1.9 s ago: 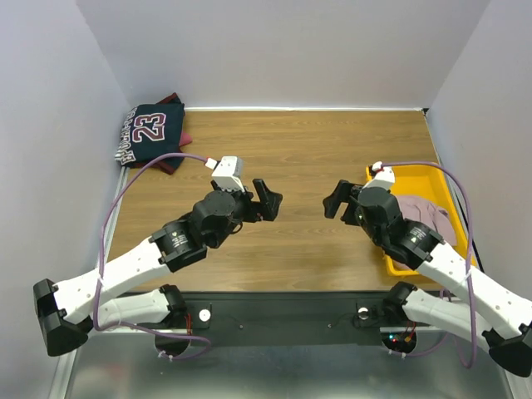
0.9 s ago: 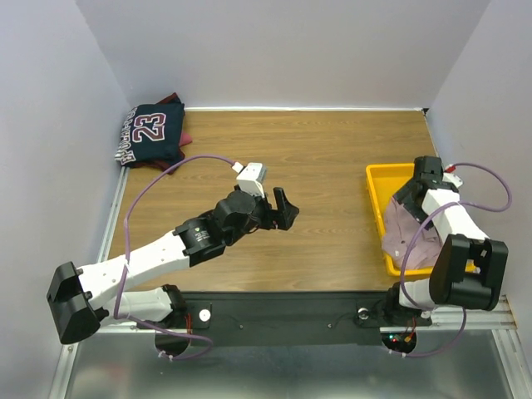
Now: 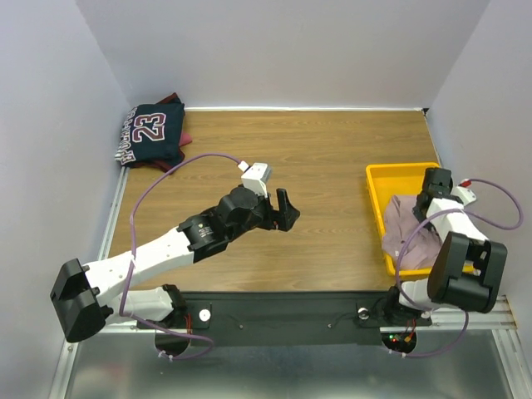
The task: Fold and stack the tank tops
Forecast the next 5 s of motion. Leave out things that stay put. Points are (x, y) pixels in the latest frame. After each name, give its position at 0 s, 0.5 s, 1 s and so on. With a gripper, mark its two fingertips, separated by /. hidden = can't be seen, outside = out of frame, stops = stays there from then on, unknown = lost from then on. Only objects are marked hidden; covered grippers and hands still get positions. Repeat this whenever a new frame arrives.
pink tank top: (418, 232) (418, 222) (421, 146) (351, 141) (314, 186) (292, 214) (290, 214) (283, 190) (290, 161) stops
robot's left gripper: (273, 207)/(299, 212) (272, 202)/(299, 207) (255, 176)/(283, 177) (224, 165)/(251, 159) (214, 181)/(239, 170) (241, 215)/(264, 210) (266, 216)/(290, 217) (251, 205)/(251, 205) (236, 227)/(236, 227) (252, 183)/(264, 178) (256, 179)/(270, 176)
robot's right gripper: (425, 222)/(425, 223) (437, 178)/(437, 178) (459, 81)/(459, 81) (318, 83)/(318, 83) (284, 228)/(287, 227) (295, 227)/(319, 230) (314, 195)/(335, 202) (320, 154)/(320, 154) (314, 124)/(329, 129) (305, 160)/(319, 164) (294, 187)/(311, 192)

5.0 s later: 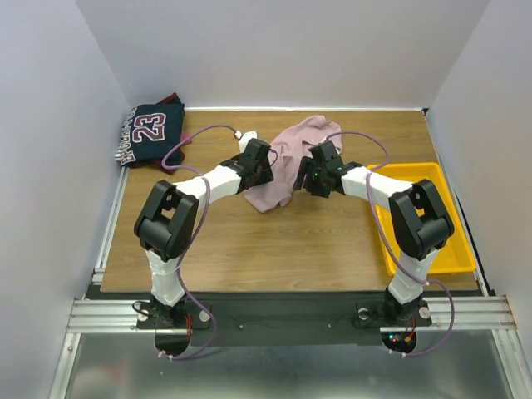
pink tank top: (290, 160) (290, 161) (285, 166) (283, 168) (283, 169) (283, 171) (290, 175) (301, 185) (305, 190) stops
robot's left gripper: (256, 179)/(270, 176) (247, 195)/(247, 195) (229, 215)/(229, 215) (234, 220)/(234, 220) (235, 219)/(235, 219) (237, 220)/(237, 220) (244, 217)/(244, 217) (268, 178)/(278, 177) (285, 208)/(296, 211) (290, 202)/(301, 206) (289, 200)/(301, 203)
robot's right gripper: (294, 187)/(311, 192) (281, 186)/(298, 192) (281, 191)/(290, 194) (283, 199)/(293, 201) (281, 203)/(292, 205) (284, 198)/(285, 198) (317, 216)/(317, 216) (333, 248)/(333, 248) stops

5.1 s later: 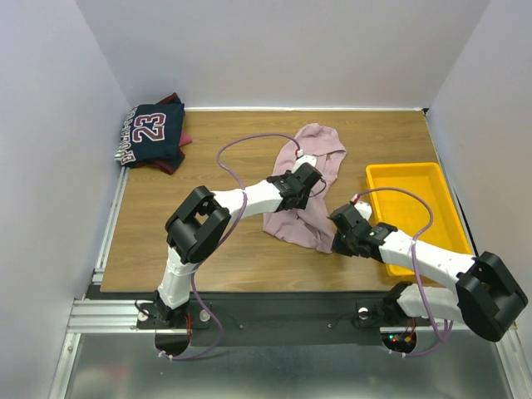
pink tank top: (305, 190) (305, 190) (301, 174) (291, 162) (280, 150) (275, 126) (273, 80) (273, 168) (275, 177) (276, 183) (276, 183)
robot's left gripper: (290, 197)/(301, 201) (292, 198)/(297, 200) (260, 157)/(260, 157) (175, 102)/(175, 102) (162, 90)/(162, 90) (183, 39)/(183, 39) (186, 24)/(186, 24) (211, 201)/(211, 201) (218, 217)/(218, 216) (221, 229)/(222, 228) (220, 233)/(221, 233)
robot's right gripper: (334, 248)/(334, 248) (335, 249)/(335, 249) (333, 204)/(333, 204) (357, 97)/(357, 97) (384, 67)/(384, 67) (345, 40)/(345, 40) (363, 31)/(363, 31) (345, 202)/(345, 202) (343, 216)/(352, 220) (344, 228)/(355, 233) (344, 224)/(350, 227)

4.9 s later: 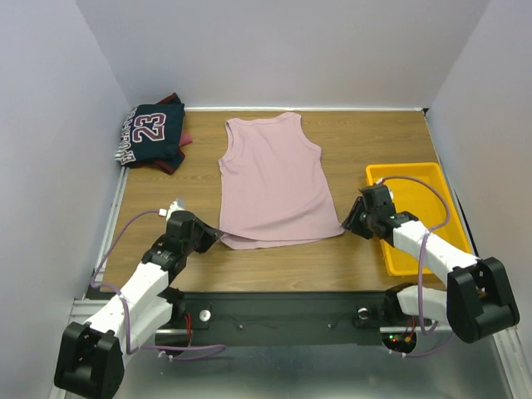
pink tank top: (276, 183) (276, 183) (276, 183) (276, 183) (281, 168) (279, 141) (266, 108) (272, 92) (275, 145) (278, 180) (279, 186)
robot's left gripper: (220, 233)/(221, 232) (220, 234)/(221, 233) (220, 234)/(221, 233) (220, 232)/(220, 232) (199, 171)/(200, 171) (166, 75)/(167, 74) outside (189, 36)/(189, 35) (212, 189)/(212, 189) (215, 226)/(215, 225) (215, 243)/(223, 235)
robot's right gripper: (343, 225)/(351, 229) (344, 230)/(350, 234) (341, 228)/(349, 232) (348, 227)/(348, 227) (376, 150)/(376, 150) (399, 48)/(399, 48) (359, 21)/(359, 21) (368, 49)/(368, 49) (344, 204)/(344, 204) (343, 234)/(343, 234) (343, 235)/(353, 245)

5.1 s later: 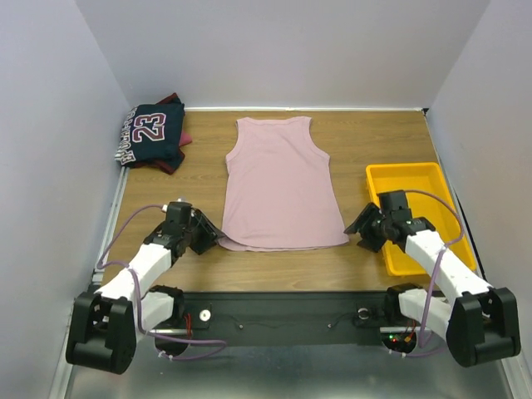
robot's left gripper: (214, 243)/(224, 234) (211, 176)/(222, 168) (215, 169)/(226, 163) (211, 164)/(221, 158) (212, 163)/(221, 156) (217, 169)/(226, 162) (222, 176)/(231, 169) (223, 175)/(230, 169) (227, 173)/(228, 172) (222, 166)/(223, 165) (223, 163)/(224, 163)
robot's right gripper: (343, 231)/(355, 243) (284, 212)/(299, 216) (229, 224)/(242, 222) (209, 243)/(220, 238) (220, 242)/(224, 241) (242, 251)/(242, 251) (244, 254)/(244, 254) (238, 252)/(238, 252) (235, 252)/(235, 252) (229, 260)/(229, 260) (225, 254)/(225, 254)

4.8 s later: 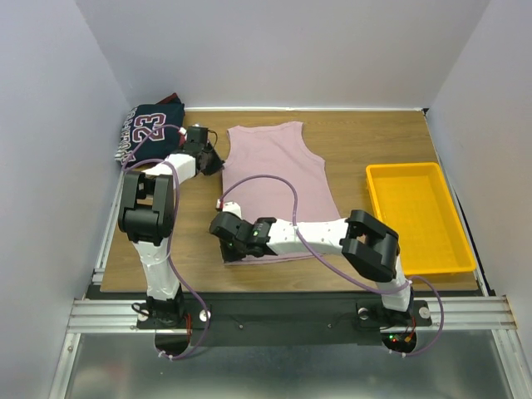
pink tank top: (277, 195) (283, 193) (286, 193) (290, 194) (292, 194) (292, 194) (293, 194) (293, 194) (291, 197) (287, 199) (281, 201)
robot's left gripper: (222, 167)/(223, 167) (234, 153)/(235, 153) (255, 156)/(256, 156) (261, 160)/(262, 159) (263, 159)/(264, 159) (266, 163)/(267, 163) (265, 151)/(276, 146) (261, 152)/(268, 149) (260, 163)/(267, 161) (256, 161)/(263, 158) (253, 157)/(266, 152)
robot's right gripper: (224, 258)/(224, 258) (237, 247)/(237, 247) (260, 250)/(260, 250) (267, 252)/(267, 252) (272, 252)/(272, 252) (276, 254)/(279, 254) (274, 238)/(286, 240) (279, 239)/(284, 239) (284, 254)/(285, 253) (252, 258)/(253, 258) (253, 243)/(263, 242)

